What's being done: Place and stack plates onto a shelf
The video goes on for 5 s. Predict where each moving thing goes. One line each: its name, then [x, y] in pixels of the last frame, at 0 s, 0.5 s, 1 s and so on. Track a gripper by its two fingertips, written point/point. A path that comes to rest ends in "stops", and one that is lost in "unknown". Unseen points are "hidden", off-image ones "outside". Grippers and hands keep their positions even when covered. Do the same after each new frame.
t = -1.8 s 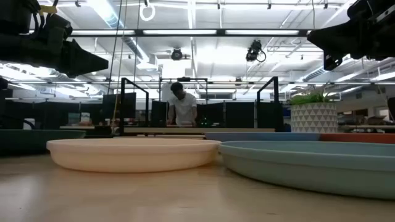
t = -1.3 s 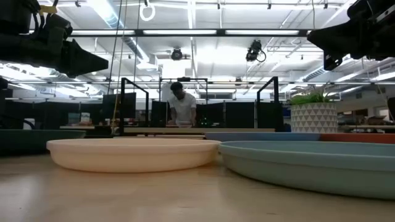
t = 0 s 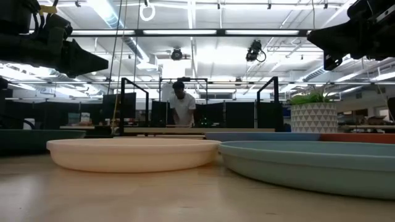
blue plate: [262, 139] [262, 139] [262, 139] [262, 139] [262, 139] [262, 139] [262, 135] [261, 131] [248, 122] [226, 110] [231, 122]
robot's left gripper: [108, 66]/[108, 63] [108, 65]/[108, 60] [108, 44]/[107, 37] [92, 5]/outside [113, 21]/[108, 15] [121, 39]/[117, 33] stops
robot's right gripper: [308, 36]/[306, 37] [307, 34]/[306, 36] [307, 21]/[306, 23] [285, 57]/[285, 58] [293, 98]/[288, 99] [315, 124]/[301, 121] [314, 148]/[301, 142] [307, 146]/[307, 146] [264, 96]/[264, 96] [240, 111]/[240, 110] [242, 124]/[241, 124]

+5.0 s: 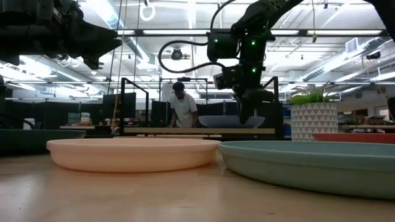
red plate: [367, 140] [367, 140] [367, 140] [367, 140] [367, 140] [355, 135] [296, 108] [237, 81] [235, 92] [232, 103] [230, 113]
robot's right gripper: [242, 124]/[241, 124] [242, 124]/[240, 122] [243, 117]/[239, 113] [276, 115]/[274, 116] [332, 121]/[328, 117] [361, 151]/[354, 145] [343, 138]/[341, 137] [262, 76]/[261, 76] [239, 87]/[238, 87] [236, 112]/[236, 112] [236, 114]/[235, 114]

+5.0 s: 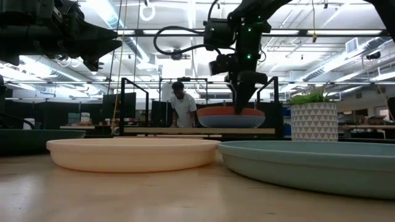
orange plate: [159, 142] [159, 142] [159, 142] [156, 139] [154, 142] [169, 138] [184, 133] [180, 117] [161, 102] [164, 112] [165, 120]
robot's left gripper: [121, 42]/[117, 35] [121, 42]/[117, 35] [122, 42]/[117, 35] [119, 44]/[114, 36] [117, 50]/[112, 42] [117, 50]/[112, 42] [117, 50]/[112, 42] [117, 50]/[112, 42] [118, 46]/[112, 38] stops
robot's right gripper: [236, 114]/[235, 114] [230, 99]/[229, 98] [205, 123]/[202, 122] [192, 140]/[188, 138] [192, 135]/[187, 132] [193, 145]/[187, 141] [212, 146]/[212, 146] [200, 99]/[199, 99] [165, 96]/[165, 96] [170, 106]/[170, 106] [172, 107]/[172, 107]

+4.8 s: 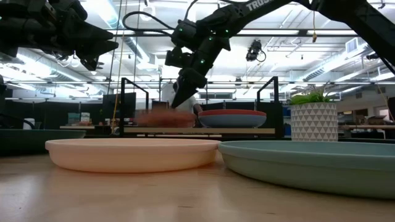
pale peach plate: [133, 155] [133, 155] [133, 155] [133, 155] [133, 155] [133, 155] [133, 155] [133, 155] [133, 155] [135, 153] [146, 146]
robot's right gripper: [171, 106]/[171, 106] [168, 100]/[168, 100] [158, 97]/[157, 97] [163, 114]/[163, 113] [168, 116]/[168, 114] [167, 126]/[166, 123] [169, 123]/[169, 121] [169, 103]/[169, 102] [166, 78]/[161, 81] [192, 140]/[175, 139] [204, 169]/[192, 164]

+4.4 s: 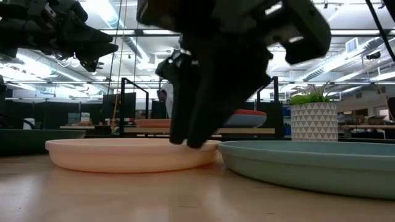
pale peach plate: [133, 155] [144, 148] [155, 141] [165, 118] [165, 93] [161, 104] [165, 115] [166, 118] [166, 119] stops
light green plate: [336, 168] [340, 167] [344, 166] stops
robot's left gripper: [118, 47]/[112, 39] [119, 47]/[115, 40] [119, 48]/[115, 40] [119, 48]/[115, 40] [119, 49]/[114, 42] [118, 53]/[114, 46] stops
robot's right gripper: [193, 142]/[177, 140] [204, 164]/[190, 160] [189, 161]/[186, 160] [186, 112]/[186, 111] [179, 95]/[178, 95] [163, 104]/[163, 104] [169, 115]/[168, 115] [171, 111]/[170, 110] [177, 111]/[176, 110] [174, 102]/[174, 100] [189, 109]/[187, 109]

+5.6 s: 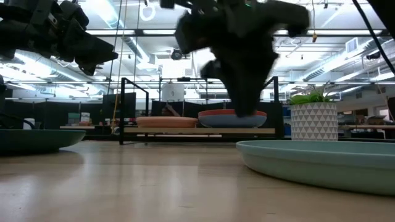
light green plate: [347, 165] [347, 165] [289, 155] [275, 152] [275, 152] [275, 152] [243, 149] [243, 149] [241, 149] [229, 147] [192, 105]
robot's right gripper: [250, 116]/[244, 118] [293, 135]/[281, 137] [254, 145]/[249, 141] [265, 133]/[257, 132] [358, 126]/[337, 131] [394, 147]/[372, 149] [341, 136]/[329, 133] [319, 140]/[305, 136] [293, 152]/[280, 147] [274, 153]/[273, 153] [224, 109]/[224, 109]

